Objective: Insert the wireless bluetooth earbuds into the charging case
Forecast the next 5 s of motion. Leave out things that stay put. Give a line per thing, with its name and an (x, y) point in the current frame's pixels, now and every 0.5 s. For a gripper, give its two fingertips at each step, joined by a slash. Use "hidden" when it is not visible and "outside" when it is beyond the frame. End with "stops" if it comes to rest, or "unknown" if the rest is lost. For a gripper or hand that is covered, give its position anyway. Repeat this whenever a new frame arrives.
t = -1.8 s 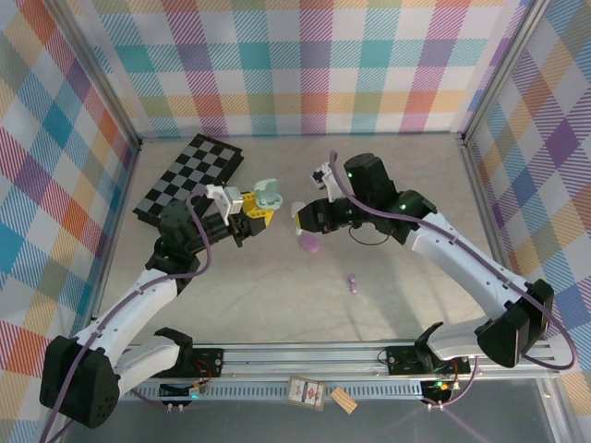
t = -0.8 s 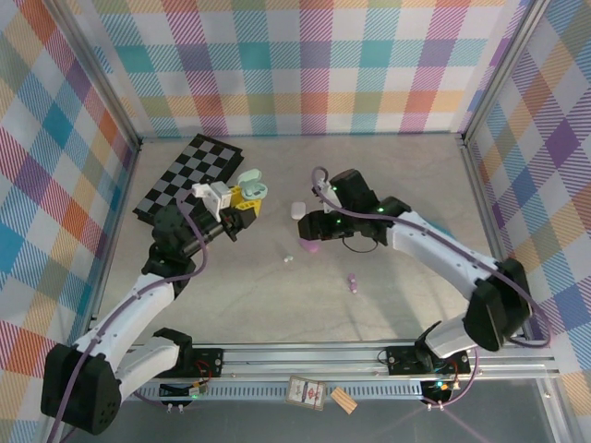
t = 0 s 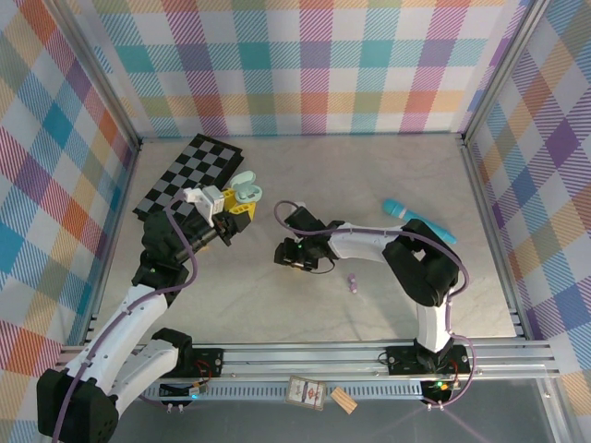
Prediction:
mint green charging case: (246, 187) (247, 189) (236, 184) (218, 176) (216, 176) (216, 176) (220, 178) (225, 179) (240, 183) (259, 196) (268, 206)
robot's left gripper: (244, 193)/(252, 201) (245, 195)/(253, 203) (227, 186)/(236, 193) (213, 183)/(223, 188) (214, 184)/(224, 189) (214, 184)/(224, 189) (216, 185)/(225, 190) (224, 185)/(232, 192) (241, 187)/(247, 197) (259, 201)/(263, 211) (267, 211)/(270, 221)
robot's right gripper: (279, 261)/(291, 265) (276, 250)/(289, 253) (282, 247)/(295, 245) (279, 254)/(289, 249) (280, 253)/(288, 249) (284, 255)/(290, 251) (284, 255)/(289, 252) (291, 237)/(297, 234) (303, 207)/(308, 206) (287, 202)/(290, 201) (275, 203)/(277, 202)

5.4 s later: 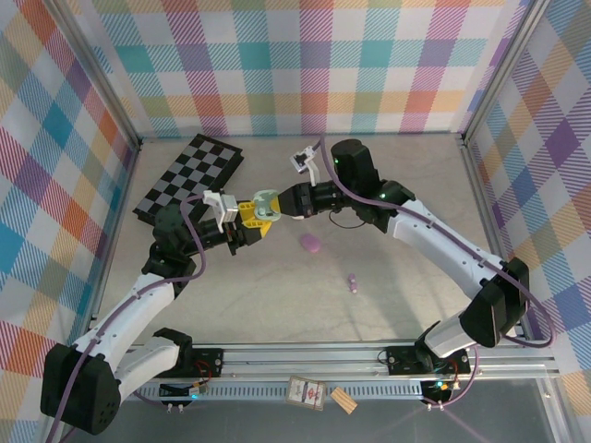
mint green charging case: (267, 206) (267, 205) (267, 205) (267, 205) (269, 203) (273, 200) (277, 198) (279, 193) (292, 192) hidden hidden
robot's left gripper: (266, 211)/(270, 221) (266, 210)/(270, 220) (266, 209)/(270, 219) (266, 210)/(270, 220) (266, 209)/(269, 219) (270, 204)/(274, 214) (277, 199)/(281, 209) (278, 192)/(283, 203) (275, 183)/(290, 218) (281, 213)/(298, 243) (280, 216)/(299, 242)
robot's right gripper: (272, 206)/(274, 205) (271, 204)/(276, 203) (275, 201)/(283, 197) (269, 178)/(284, 171) (267, 187)/(282, 180) (280, 187)/(290, 189) (284, 193)/(290, 201) (285, 192)/(287, 198) (293, 191)/(295, 194) (333, 198)/(336, 202) (329, 194)/(338, 205)

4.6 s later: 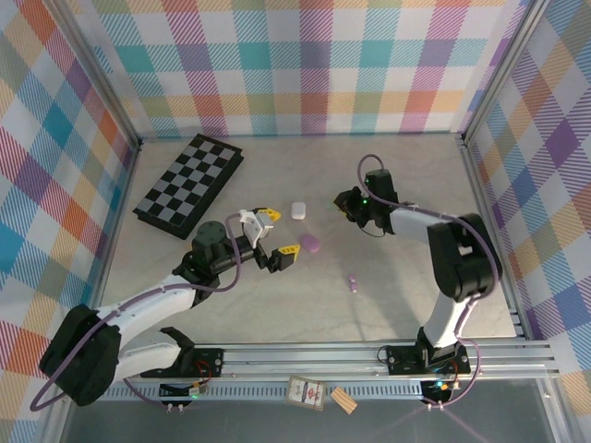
purple charging case: (310, 243) (310, 243) (310, 243) (310, 243) (310, 243) hidden hidden (281, 242) stops
robot's left gripper: (281, 217)/(299, 246) (278, 214)/(298, 239) (241, 201)/(265, 211) (227, 203)/(252, 210) (228, 208)/(253, 214) (230, 211)/(255, 219) (244, 204)/(263, 227) (275, 228)/(278, 259) (281, 239)/(281, 257) stops
robot's right gripper: (335, 203)/(338, 207) (329, 194)/(342, 206) (301, 223)/(324, 214) (306, 253)/(321, 242) (307, 252)/(320, 243) (308, 248)/(316, 242) (302, 238)/(308, 228) (287, 249)/(288, 236) (285, 255)/(286, 241) (287, 256)/(287, 243) (290, 253)/(292, 236)

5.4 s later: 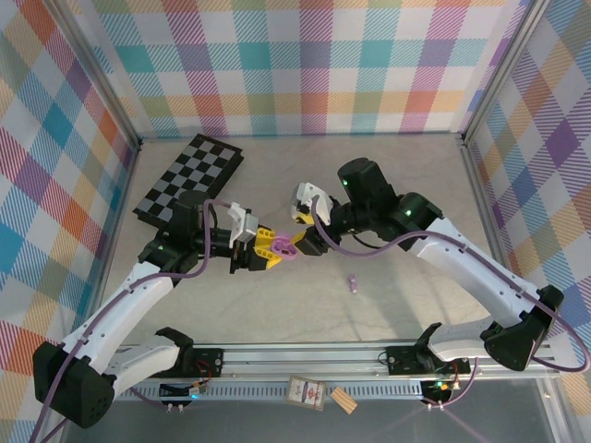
purple charging case: (284, 247) (287, 238) (290, 230) (290, 227) (288, 227) (288, 228) (288, 229) (289, 227) stops
robot's left gripper: (282, 246)/(281, 257) (283, 240)/(282, 250) (286, 230)/(286, 243) (286, 221)/(288, 243) (292, 230)/(292, 248) (292, 230)/(292, 248) (292, 234)/(292, 246) (292, 228)/(293, 243) stops
robot's right gripper: (293, 241)/(297, 221) (292, 233)/(294, 225) (296, 223)/(296, 220) (296, 219)/(297, 216) (295, 219)/(295, 216) (294, 221)/(295, 218) (293, 222)/(294, 220) (294, 219)/(295, 216) (295, 216)/(296, 213) (295, 216)/(297, 212) (301, 225)/(311, 203)

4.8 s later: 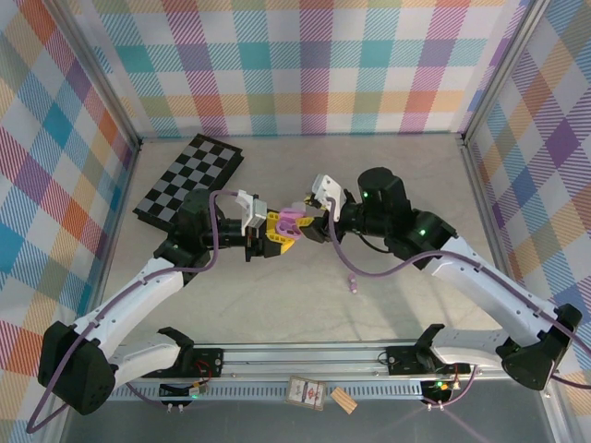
purple charging case: (290, 224) (290, 223) (289, 222) (288, 221) (287, 221) (286, 222) (271, 216) (256, 210) (250, 208) stops
robot's left gripper: (293, 227)/(294, 240) (293, 229)/(294, 241) (292, 224)/(294, 236) (291, 225)/(293, 236) (290, 225)/(292, 237) (289, 226)/(291, 238) (268, 220)/(272, 231) (256, 212)/(261, 222) stops
robot's right gripper: (297, 221)/(305, 203) (329, 224)/(343, 201) (353, 234)/(374, 235) (357, 270)/(369, 273) (350, 276)/(357, 277) (342, 265)/(347, 265) (336, 255)/(346, 252) (336, 256)/(347, 251) (333, 256)/(345, 251) (337, 258)/(346, 253) (341, 257)/(349, 253)

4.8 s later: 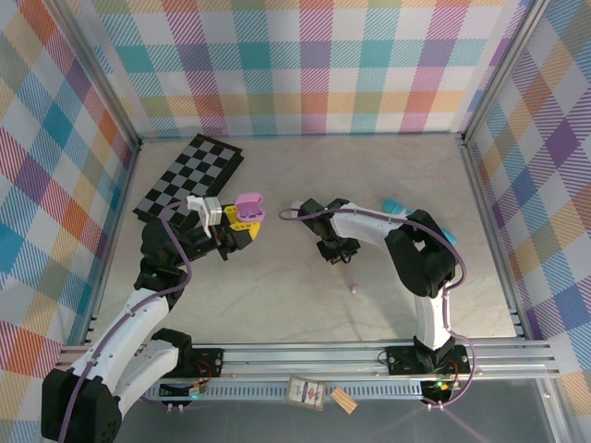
purple charging case: (250, 208) (250, 208) (250, 208) (251, 208) (256, 209) (262, 210) (265, 215) stops
robot's left gripper: (253, 211)/(258, 221) (253, 211)/(258, 221) (253, 211)/(258, 221) (253, 211)/(258, 221) (257, 213)/(262, 222) (263, 211)/(267, 222) (270, 220)/(272, 231) stops
robot's right gripper: (339, 258)/(347, 254) (343, 255)/(350, 252) (343, 255)/(349, 251) (345, 255)/(349, 252) (330, 235)/(335, 234) (304, 216)/(308, 215) (280, 216)/(282, 214) (274, 219)/(276, 217) (273, 221)/(278, 217) (284, 223)/(295, 215) (344, 243)/(362, 246)

